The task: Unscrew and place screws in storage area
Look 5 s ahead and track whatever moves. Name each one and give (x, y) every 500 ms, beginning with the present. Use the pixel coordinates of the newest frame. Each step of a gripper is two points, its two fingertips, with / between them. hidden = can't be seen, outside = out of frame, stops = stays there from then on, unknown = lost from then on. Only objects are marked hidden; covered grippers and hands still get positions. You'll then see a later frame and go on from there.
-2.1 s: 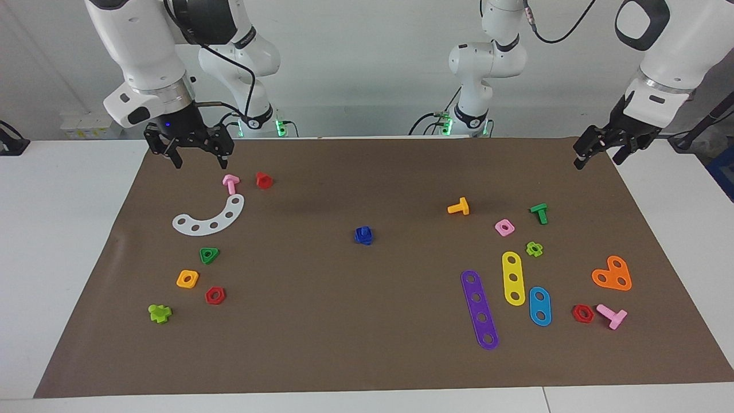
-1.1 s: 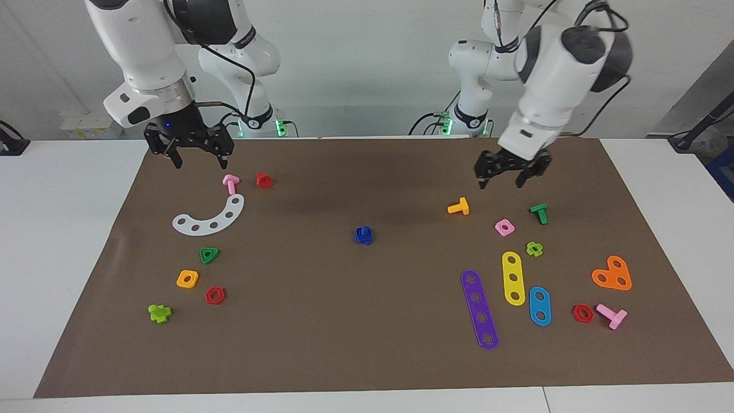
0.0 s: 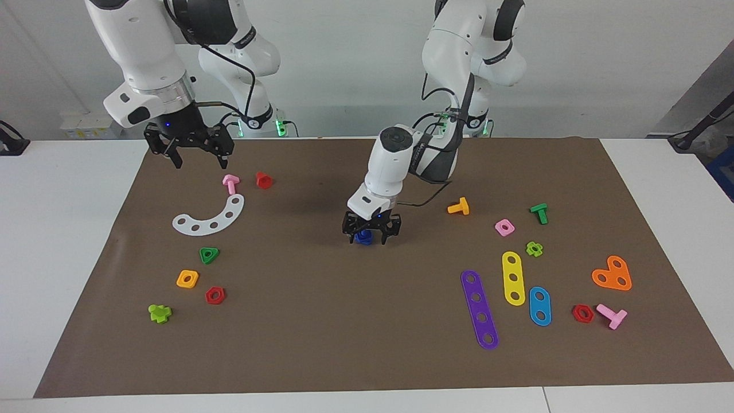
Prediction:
blue square nut: (364, 234) (365, 232) (368, 229) (381, 223) (465, 222) (495, 230) (484, 239) (479, 242) stops
robot's left gripper: (351, 241)/(380, 242) (352, 234)/(373, 235) (357, 234)/(371, 234) (369, 224)/(385, 222) (461, 222)/(477, 218) (488, 236)/(502, 234) (477, 239)/(490, 237) (475, 240)/(503, 236) (536, 215)/(563, 210) (562, 187)/(593, 182) (578, 156)/(613, 152)
robot's right gripper: (181, 165)/(223, 166) (181, 165)/(223, 166) (181, 165)/(223, 166) (181, 165)/(223, 166) (181, 165)/(223, 166) (181, 165)/(223, 166) (181, 165)/(223, 166) (181, 165)/(223, 166) (183, 165)/(225, 165) (232, 181)/(272, 180) (310, 217)/(345, 217)

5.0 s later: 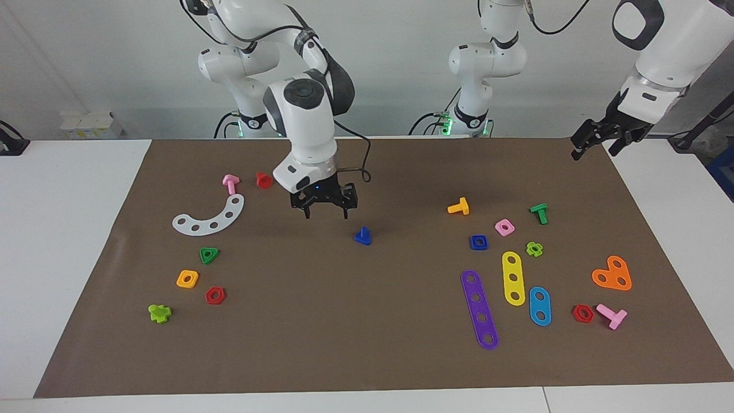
blue triangle-head screw: (364, 236) (364, 236) (364, 236) (364, 236) (363, 236) (340, 239) (296, 245) (260, 252) (248, 255) stops
robot's left gripper: (578, 157)/(613, 153) (575, 156)/(610, 152) (579, 158)/(616, 154) (604, 143)/(642, 139) (601, 154)/(639, 150) (590, 155)/(629, 151) (580, 152)/(617, 149) (578, 151)/(616, 149) (584, 151)/(621, 147) stops
robot's right gripper: (308, 215)/(343, 216) (342, 230)/(372, 229) (347, 233)/(375, 232) (351, 234)/(371, 233) (356, 233)/(371, 232) (349, 233)/(355, 233) (278, 245)/(285, 246) (247, 251)/(253, 252) (238, 250)/(255, 252) (206, 226)/(242, 231) (182, 168)/(222, 174)

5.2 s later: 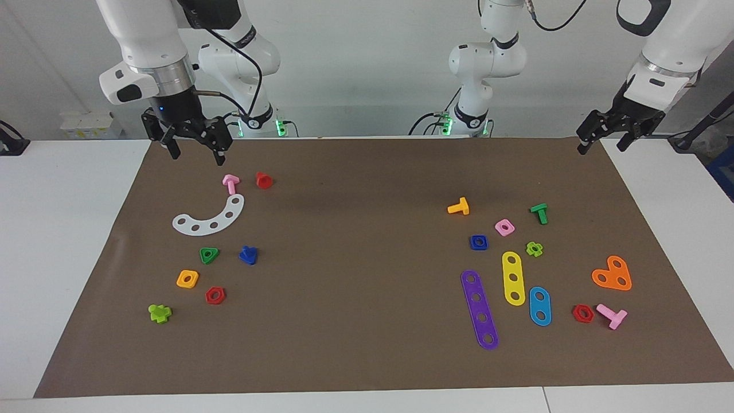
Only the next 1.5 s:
robot's right gripper: (178, 156)/(219, 162) (178, 148)/(221, 151) (181, 148)/(224, 151) (187, 150)/(229, 151)

